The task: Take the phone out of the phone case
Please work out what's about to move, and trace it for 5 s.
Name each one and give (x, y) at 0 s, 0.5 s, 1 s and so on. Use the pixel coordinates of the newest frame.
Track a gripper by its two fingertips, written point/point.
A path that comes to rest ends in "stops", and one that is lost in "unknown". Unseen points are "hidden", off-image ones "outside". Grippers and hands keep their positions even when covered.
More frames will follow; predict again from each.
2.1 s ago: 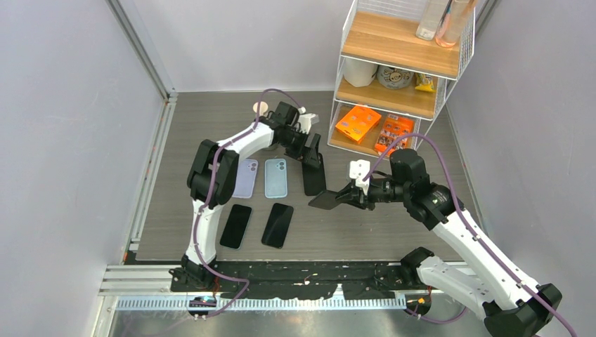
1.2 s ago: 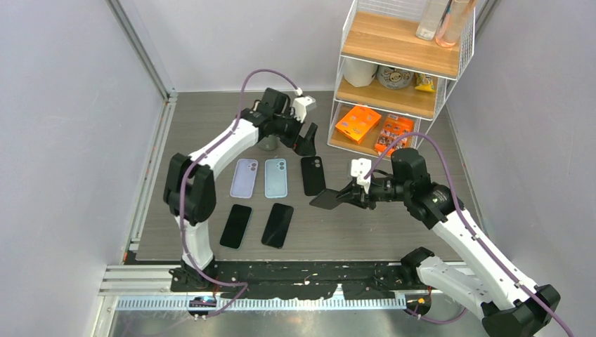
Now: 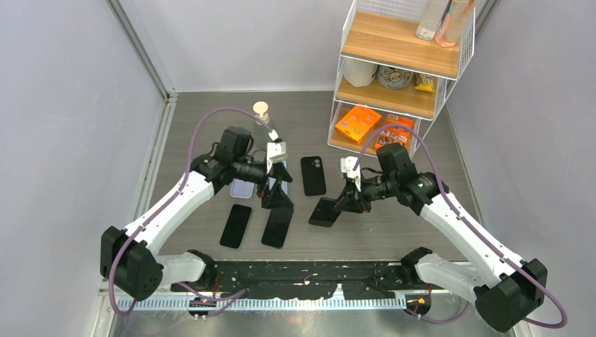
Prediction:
black smartphone: (325, 212) (319, 216) (319, 213) (320, 213) (319, 217) (318, 221) (318, 226) (319, 228) (318, 226) stops
robot's left gripper: (293, 181)/(294, 205) (313, 196)/(313, 216) (319, 199)/(320, 213) (321, 209)/(321, 210) (315, 205)/(315, 206) (314, 211)/(314, 211) (317, 219)/(318, 219) (317, 221)/(319, 221) (311, 218)/(315, 218) (310, 214)/(316, 213) (307, 213)/(315, 211)
robot's right gripper: (334, 208)/(334, 204) (328, 210)/(328, 206) (327, 206)/(327, 203) (329, 206)/(329, 203) (328, 203)/(333, 185) (329, 193)/(335, 178) stops

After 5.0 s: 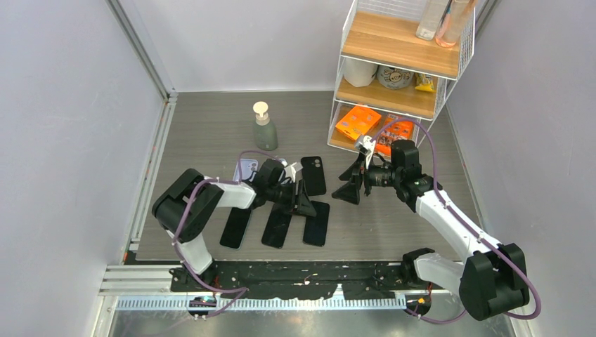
robot's left gripper: (308, 213)/(315, 212) (301, 211)/(311, 210) (299, 190)/(311, 194) (281, 160)/(296, 171) (234, 142)/(261, 155) (201, 153)/(233, 163) (190, 162)/(223, 169) (188, 169)/(220, 172) stops
robot's right gripper: (333, 194)/(339, 178) (333, 194)/(340, 177) (336, 189)/(345, 171) (339, 185)/(350, 167) (343, 183)/(354, 166) (352, 170)/(369, 155) (374, 158)/(401, 145) (380, 165)/(407, 153) (382, 166)/(409, 153) (382, 171)/(408, 158) (386, 170)/(412, 157)

